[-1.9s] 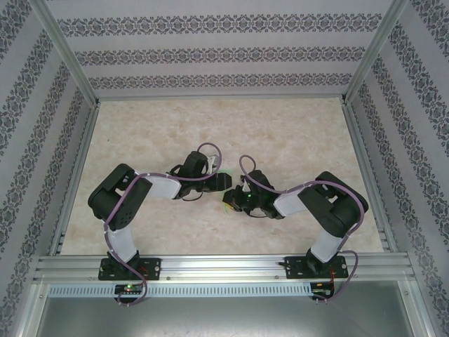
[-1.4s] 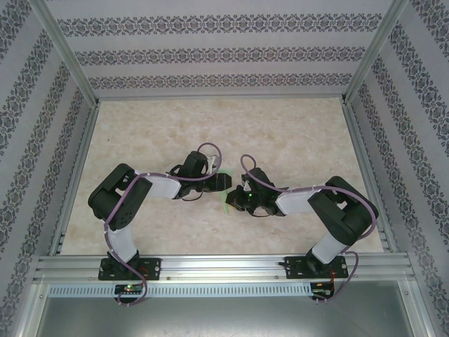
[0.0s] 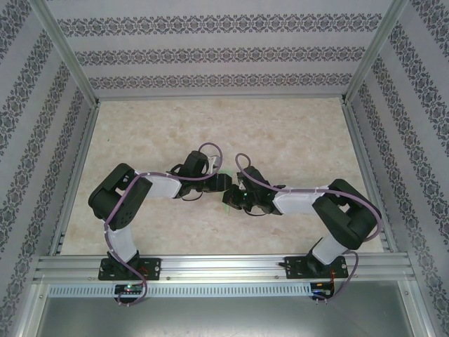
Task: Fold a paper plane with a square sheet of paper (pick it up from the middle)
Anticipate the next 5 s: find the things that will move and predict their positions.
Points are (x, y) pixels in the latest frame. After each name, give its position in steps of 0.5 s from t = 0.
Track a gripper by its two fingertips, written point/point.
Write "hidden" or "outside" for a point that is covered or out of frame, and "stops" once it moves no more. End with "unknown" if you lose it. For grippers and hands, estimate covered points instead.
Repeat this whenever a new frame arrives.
green folded paper plane: (227, 187) (227, 188) (227, 188) (227, 188) (227, 189) (227, 191) (227, 192) (227, 193) stops
robot's right gripper: (222, 201)/(223, 201) (220, 203)/(221, 203) (227, 207)/(227, 207) (224, 209)/(224, 209) (225, 214)/(225, 214) (222, 206)/(223, 206) (221, 213)/(222, 213) (220, 219)/(221, 219) (221, 221)/(221, 221) (223, 228)/(223, 228) (220, 210)/(221, 210)

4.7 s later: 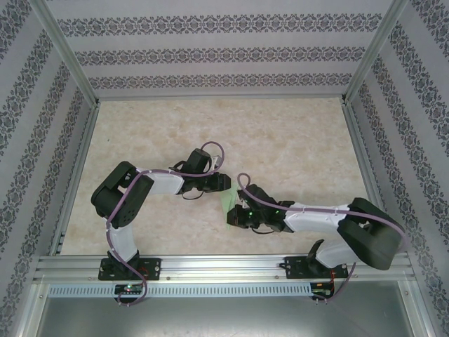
robot's left gripper: (224, 187)/(231, 186) (224, 187)/(231, 186) (224, 177)/(232, 175) (224, 190)/(230, 189) (224, 194)/(230, 193) (220, 183)/(227, 182) (212, 172)/(220, 171) (212, 177)/(220, 177) (214, 186)/(221, 185) (222, 191)/(225, 191) (228, 200)/(231, 200)

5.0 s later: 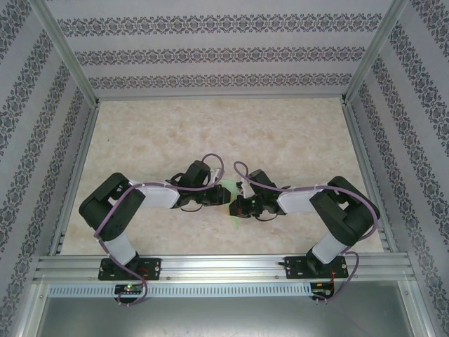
robot's left gripper: (228, 200)/(231, 200) (227, 200)/(230, 199) (223, 194)/(226, 193) (221, 182)/(224, 181) (220, 175)/(224, 174) (221, 189)/(224, 188) (223, 189)/(226, 188) (220, 182)/(223, 182) (209, 169)/(213, 168) (225, 187)/(228, 187) (223, 191)/(226, 190)

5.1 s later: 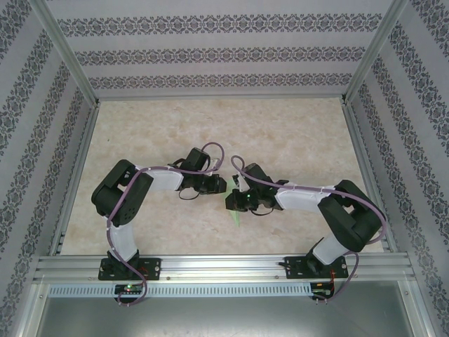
robot's left gripper: (223, 191)/(226, 190) (223, 190)/(226, 190) (223, 190)/(225, 190) (222, 190)/(225, 190) (222, 190)/(226, 189) (212, 181)/(227, 180) (217, 191)/(234, 190) (215, 193)/(228, 193) (213, 196)/(217, 196) stops
robot's right gripper: (226, 207)/(226, 207) (223, 207)/(224, 207) (227, 213)/(229, 213) (231, 225)/(232, 225) (239, 224)/(242, 225) (251, 195)/(260, 199) (248, 197)/(258, 201) (242, 195)/(252, 198) (232, 197)/(241, 200) (224, 197)/(233, 199) (225, 201)/(234, 203)

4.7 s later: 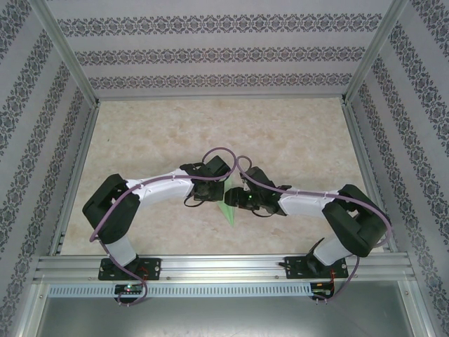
green folded paper plane: (226, 196) (226, 196) (226, 196) (226, 196) (226, 196) (227, 193) (234, 181) (239, 168) (236, 171) (234, 174) (233, 174)
robot's left gripper: (214, 196)/(214, 196) (214, 196)/(214, 196) (214, 196)/(214, 196) (214, 196)/(214, 196) (214, 196)/(215, 197) (212, 197)/(215, 197) (202, 179)/(212, 178) (183, 179)/(193, 178) (180, 181)/(190, 179) stops
robot's right gripper: (226, 200)/(236, 202) (222, 201)/(231, 204) (220, 207)/(228, 208) (224, 206)/(227, 207) (223, 207)/(226, 207) (225, 206)/(225, 206) (238, 191)/(238, 191) (237, 175)/(237, 175) (235, 180)/(236, 180) (233, 184)/(236, 184) (232, 186)/(236, 185)

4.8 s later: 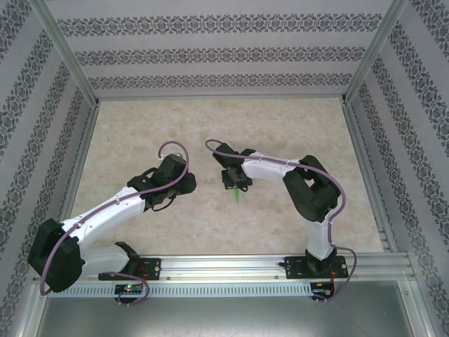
robot's left gripper: (182, 184)/(191, 182) (182, 184)/(191, 182) (182, 184)/(191, 182) (182, 184)/(191, 182) (181, 183)/(191, 181) (180, 181)/(190, 179) (155, 173)/(181, 169) (130, 165)/(157, 161) (116, 161)/(144, 157) (125, 160)/(151, 159) (130, 157)/(155, 156)
robot's right gripper: (233, 185)/(236, 185) (233, 185)/(235, 185) (230, 177)/(231, 177) (228, 178)/(231, 178) (227, 178)/(233, 178) (228, 162)/(238, 162) (292, 150)/(317, 155) (297, 150)/(320, 153) (299, 153)/(324, 156) (301, 147)/(325, 151) (301, 147)/(325, 151)

